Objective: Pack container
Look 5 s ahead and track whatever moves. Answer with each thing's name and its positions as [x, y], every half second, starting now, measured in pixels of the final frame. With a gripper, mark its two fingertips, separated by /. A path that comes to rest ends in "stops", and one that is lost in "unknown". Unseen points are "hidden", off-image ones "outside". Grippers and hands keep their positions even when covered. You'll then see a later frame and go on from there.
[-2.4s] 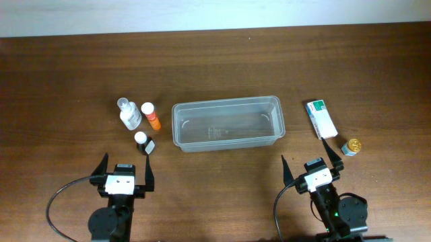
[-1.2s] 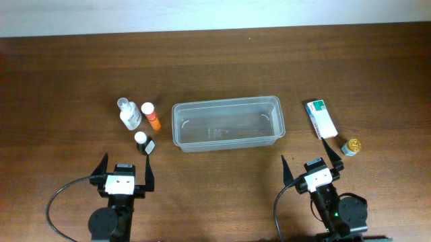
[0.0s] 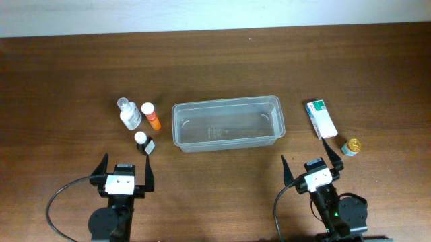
robot's left gripper: [109, 154]/[146, 156] [109, 154]/[146, 156] [109, 154]/[146, 156] [109, 154]/[146, 156] [109, 154]/[146, 156] [109, 154]/[146, 156] [109, 154]/[146, 156] [109, 154]/[146, 156] [112, 153]/[149, 156] [107, 147]/[152, 161] [110, 108]/[150, 117]

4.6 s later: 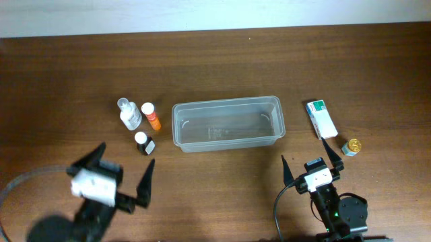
robot's left gripper: [106, 143]/[151, 158] [113, 100]/[152, 107] [128, 100]/[164, 100] [136, 104]/[168, 101] [140, 107]/[164, 104] [138, 111]/[161, 109] [139, 110]/[159, 108] [141, 110]/[160, 109] [141, 110]/[160, 109] [145, 110]/[157, 109] [146, 108]/[156, 107]

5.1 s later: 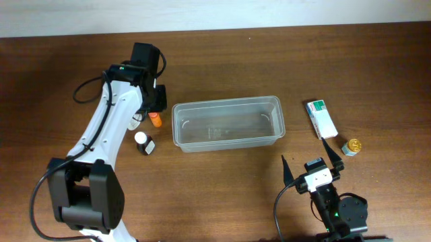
orange tube with white cap: [153, 113] [150, 95] [156, 80] [185, 89] [191, 100] [193, 104] [193, 107] [192, 111] stops
robot's left gripper: [146, 106]/[156, 106] [140, 88]/[151, 87] [142, 74]/[154, 73] [171, 84]/[184, 84] [183, 93]/[194, 93] [186, 92]/[197, 92] [188, 96]/[198, 97] [186, 101]/[196, 102] stops

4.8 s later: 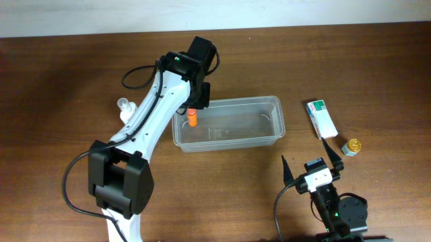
white bottle with clear cap: [129, 114] [129, 114] [129, 114] [129, 114] [129, 114] [129, 114] [129, 114] [129, 114] [129, 114] [129, 113] [150, 112]
robot's left gripper: [186, 102]/[196, 103] [180, 103]/[201, 105] [177, 90]/[202, 91] [80, 92]/[119, 80] [102, 103]/[136, 99] [110, 102]/[141, 105] [117, 108]/[143, 112] [123, 112]/[141, 115] [126, 112]/[137, 114] [126, 109]/[135, 111] [124, 85]/[135, 86]

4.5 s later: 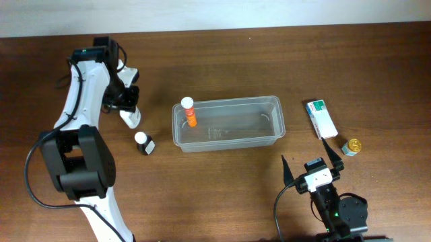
white bottle with clear cap: [129, 113] [150, 112] [172, 111] [190, 111] [191, 117] [193, 124] [194, 127] [190, 125] stops
robot's left gripper: [126, 109]/[135, 111] [124, 85]/[135, 86] [157, 93]/[169, 95] [188, 112]/[199, 113] [190, 121]/[201, 121] [190, 126]/[200, 126] [191, 127]/[201, 127] [186, 125]/[196, 124] stops

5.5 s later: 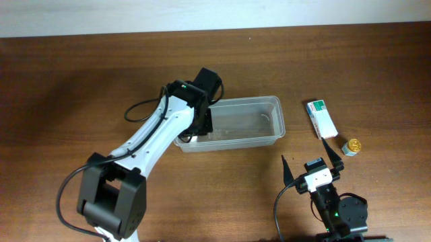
robot's left gripper: [188, 131]/[197, 131] [187, 130]/[199, 129] [186, 129]/[198, 129] [184, 129]/[197, 129] [180, 130]/[199, 130] [178, 122]/[202, 122] [132, 118]/[164, 114] [123, 128]/[155, 133] [132, 135]/[162, 143] [130, 139]/[158, 144] [135, 140]/[157, 145]

